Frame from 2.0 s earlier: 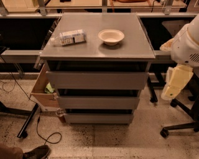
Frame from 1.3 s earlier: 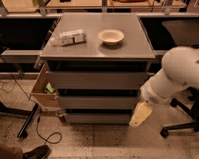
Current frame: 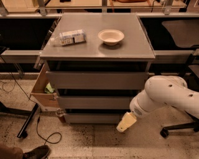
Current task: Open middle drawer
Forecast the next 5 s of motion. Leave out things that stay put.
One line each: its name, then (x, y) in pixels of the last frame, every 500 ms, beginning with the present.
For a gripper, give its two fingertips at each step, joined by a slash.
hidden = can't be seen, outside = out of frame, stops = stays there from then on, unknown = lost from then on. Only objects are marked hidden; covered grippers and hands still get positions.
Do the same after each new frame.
robot gripper: (120, 131)/(118, 129) (111, 123)/(109, 120) (106, 118)/(104, 115) (101, 115)/(100, 113) (98, 110)/(97, 107) (97, 103)/(97, 100) (99, 97)/(100, 94) (100, 93)/(101, 91) (99, 93)/(100, 91) (96, 93)/(96, 91) (96, 97)/(97, 94)

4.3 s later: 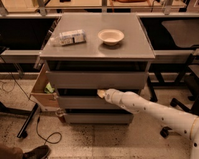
robot gripper: (98, 93)/(99, 91) (95, 95)/(95, 93) (98, 99)/(99, 97) (101, 100)/(102, 97) (102, 98)/(103, 96) (102, 97)/(103, 94) (101, 96)/(102, 94) (100, 95)/(101, 93) (100, 95)/(101, 93) (100, 96)/(101, 94) (100, 97)/(101, 95)

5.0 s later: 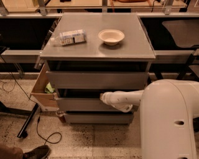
grey drawer: (98, 101) (98, 103) (98, 105) (98, 106) (98, 107) (98, 107) (98, 107) (98, 107) (98, 108) (98, 110) (98, 111)
robot gripper: (100, 97)/(101, 95) (103, 100)/(103, 98) (104, 104)/(105, 101) (106, 106)/(106, 104) (107, 106)/(108, 103) (106, 103)/(106, 100) (106, 102)/(106, 100) (108, 106)/(108, 104) (110, 111)/(109, 108) (110, 113)/(109, 111) (110, 116)/(109, 114)

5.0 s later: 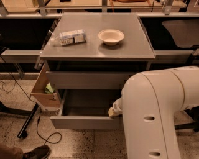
grey drawer: (98, 111) (98, 112) (97, 113) (98, 113) (98, 114) (98, 114) (98, 115) (98, 115) (97, 116) (97, 118) (98, 122)
robot gripper: (110, 116)/(109, 114) (111, 117)/(110, 115) (111, 118)/(109, 116) (111, 119)/(110, 117) (112, 120)/(111, 118) (113, 121)/(111, 119) (113, 122)/(112, 120) (114, 123)/(112, 121) (114, 125)/(112, 123) (115, 128)/(113, 126) (117, 134)/(114, 132)

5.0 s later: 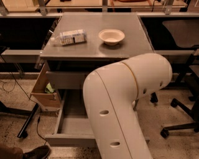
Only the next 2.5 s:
grey drawer: (98, 122) (98, 123) (98, 123) (98, 124) (97, 127) (97, 130)
robot gripper: (117, 134)/(114, 132) (117, 134)/(115, 133) (119, 135)/(116, 134) (120, 137)/(117, 136) (120, 143)/(117, 142) (119, 147)/(117, 145)

